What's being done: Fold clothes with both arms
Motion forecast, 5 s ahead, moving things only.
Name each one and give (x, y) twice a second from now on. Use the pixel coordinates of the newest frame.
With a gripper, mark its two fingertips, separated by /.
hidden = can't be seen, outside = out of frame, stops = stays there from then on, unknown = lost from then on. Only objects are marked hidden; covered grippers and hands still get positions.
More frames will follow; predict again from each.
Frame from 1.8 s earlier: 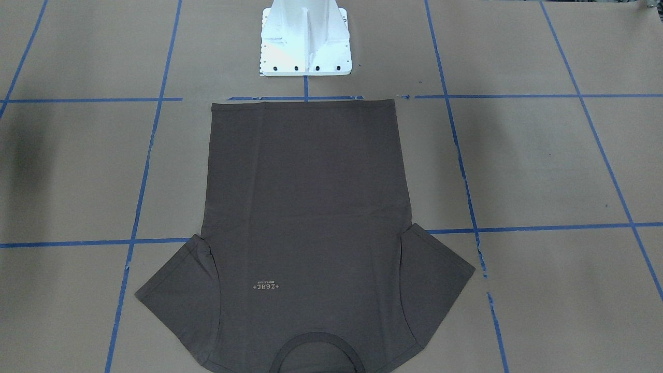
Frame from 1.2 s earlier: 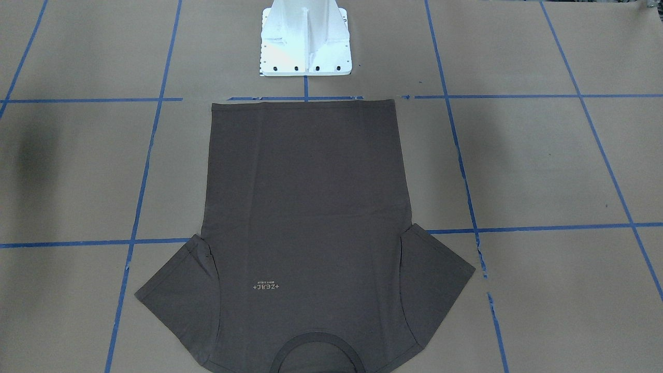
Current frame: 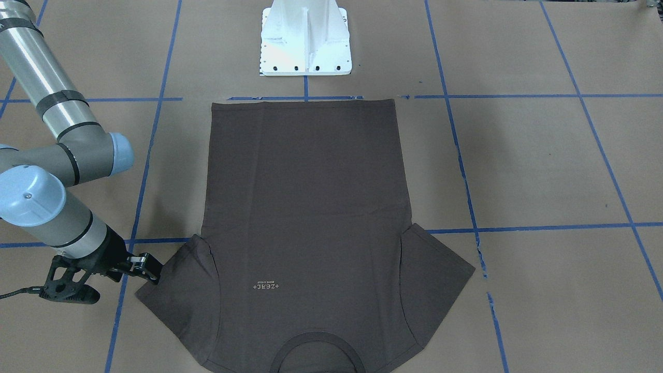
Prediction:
robot's right gripper: (155, 280)/(120, 278) (160, 291)/(130, 288) (155, 297)/(128, 292) (151, 296)/(135, 293) (145, 293)/(145, 293) (142, 294)/(142, 294) (148, 298)/(131, 293) (152, 299)/(127, 292) (150, 299)/(129, 293) (152, 299)/(138, 295) (157, 300)/(154, 299)

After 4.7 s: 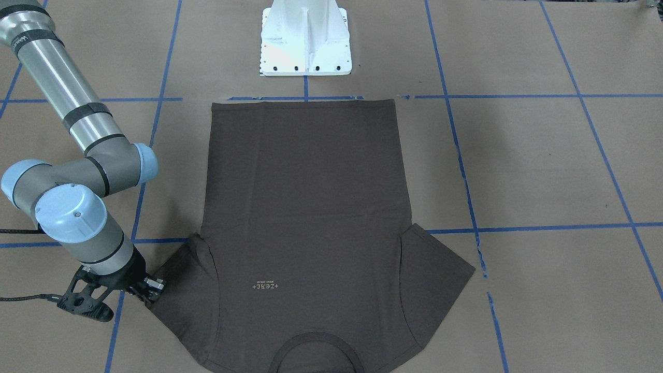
robot's left gripper: outside outside outside/(662, 153) outside/(659, 152) (610, 187)/(573, 176) (526, 219)/(492, 219) (503, 248)/(469, 253) (486, 262)/(454, 268) (476, 267)/(450, 272) (473, 271)/(456, 274) (462, 273)/(460, 273)
robot's right gripper: (155, 300)/(145, 297) (166, 299)/(165, 299) (229, 291)/(228, 291) (274, 285)/(265, 282) (293, 253)/(260, 243) (238, 237)/(202, 228) (214, 229)/(178, 222) stops

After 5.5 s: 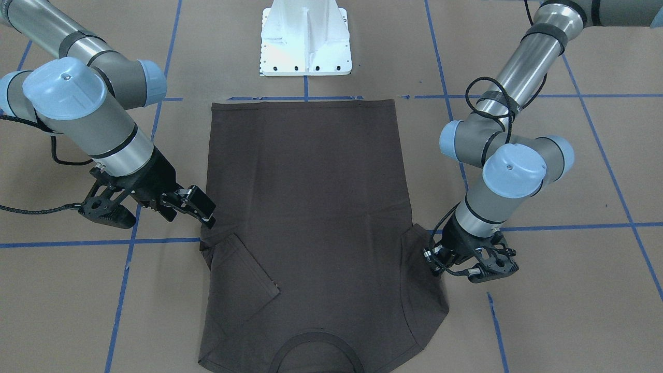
robot's left gripper: (437, 274)/(436, 274) (397, 275)/(396, 275) (370, 273)/(364, 275) (354, 201)/(321, 202) (366, 168)/(335, 166) (369, 167)/(338, 166) (369, 168)/(338, 167) (369, 168)/(338, 167) (371, 165)/(340, 165) (392, 118)/(367, 120) (400, 97)/(376, 104)
robot's right gripper: (212, 225)/(176, 219) (210, 225)/(175, 219) (208, 219)/(173, 212) (219, 180)/(186, 175) (250, 124)/(222, 117) (238, 115)/(215, 106) (230, 115)/(209, 107) (223, 113)/(210, 107) (217, 101)/(216, 101) (220, 94)/(220, 94) (220, 93)/(220, 93)

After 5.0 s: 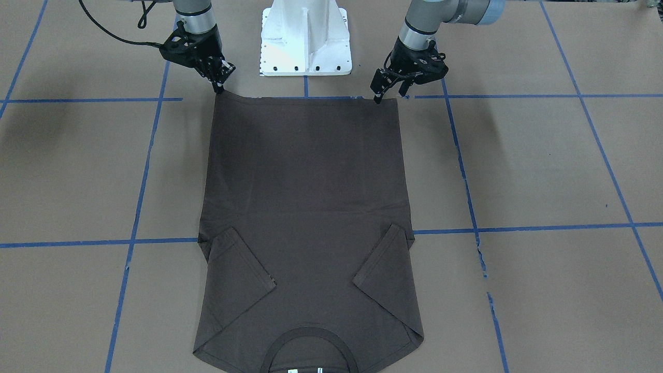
dark brown T-shirt: (308, 239) (308, 239) (308, 239) (307, 236) (305, 220) (302, 204) (302, 211) (303, 225) (305, 238) (307, 251) (308, 254)
robot's left gripper: (399, 97)/(376, 104) (403, 97)/(380, 104) (402, 99)/(383, 106) (397, 101)/(384, 106) (385, 100)/(384, 100) (375, 63)/(375, 63) (367, 64)/(366, 64) (381, 134)/(381, 134) (409, 207)/(409, 207) (424, 264)/(424, 264) (430, 274)/(424, 276)
robot's right gripper: (220, 93)/(220, 93) (220, 93)/(220, 93) (220, 93)/(219, 93) (219, 93)/(219, 93) (219, 93)/(218, 93) (212, 70)/(211, 70) (207, 77)/(207, 76) (211, 161)/(210, 160) (204, 239)/(204, 238) (199, 281)/(198, 281) (199, 296)/(197, 295)

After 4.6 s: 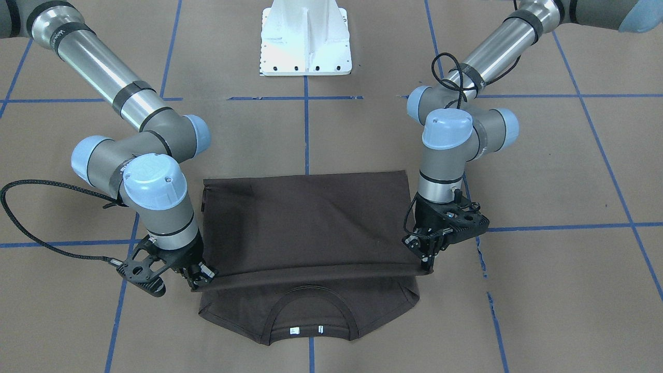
dark brown T-shirt: (308, 253) (308, 254) (309, 255) (309, 255) (309, 255) (309, 255) (304, 248) (295, 234) (254, 158) (252, 148) (250, 138)
robot's left gripper: (426, 267)/(425, 267) (432, 274)/(423, 277) (438, 270)/(417, 275) (443, 258)/(422, 262) (447, 257)/(426, 262) (448, 257)/(427, 262) (451, 258)/(431, 263) (450, 258)/(430, 263) (429, 244)/(410, 247) (404, 191)/(385, 194) (378, 136)/(360, 140)
robot's right gripper: (198, 284)/(197, 283) (199, 297)/(198, 296) (221, 303)/(194, 288) (235, 225)/(207, 210) (220, 196)/(195, 183) (220, 192)/(201, 182) (214, 186)/(214, 186) (212, 156)/(211, 155) (215, 53)/(214, 53) (226, 31)/(211, 28) (217, 59)/(189, 52)

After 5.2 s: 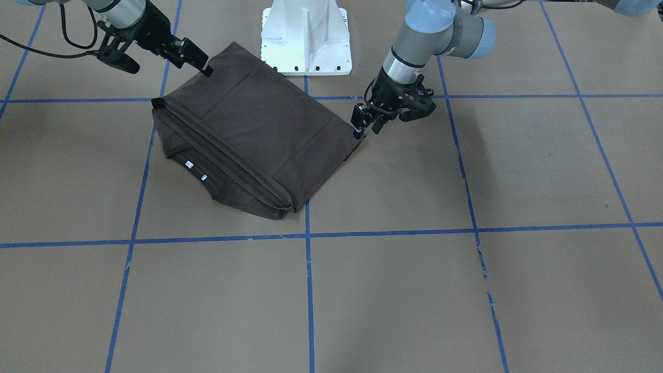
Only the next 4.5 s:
dark brown T-shirt: (250, 134) (250, 134) (250, 134) (265, 148) (284, 166) (305, 191) (325, 223) stops
robot's left gripper: (373, 134)/(355, 139) (368, 132)/(350, 137) (363, 131)/(346, 136) (356, 136)/(349, 138) (370, 160)/(370, 160) (390, 253)/(389, 253) (386, 285)/(377, 289) (399, 232)/(377, 238) stops
robot's right gripper: (211, 75)/(184, 67) (209, 87)/(183, 77) (209, 87)/(183, 78) (210, 86)/(184, 77) (214, 85)/(187, 76) (222, 89)/(195, 81) (255, 125)/(227, 117) (284, 151)/(252, 144) (296, 147)/(262, 144) (284, 145)/(250, 142)

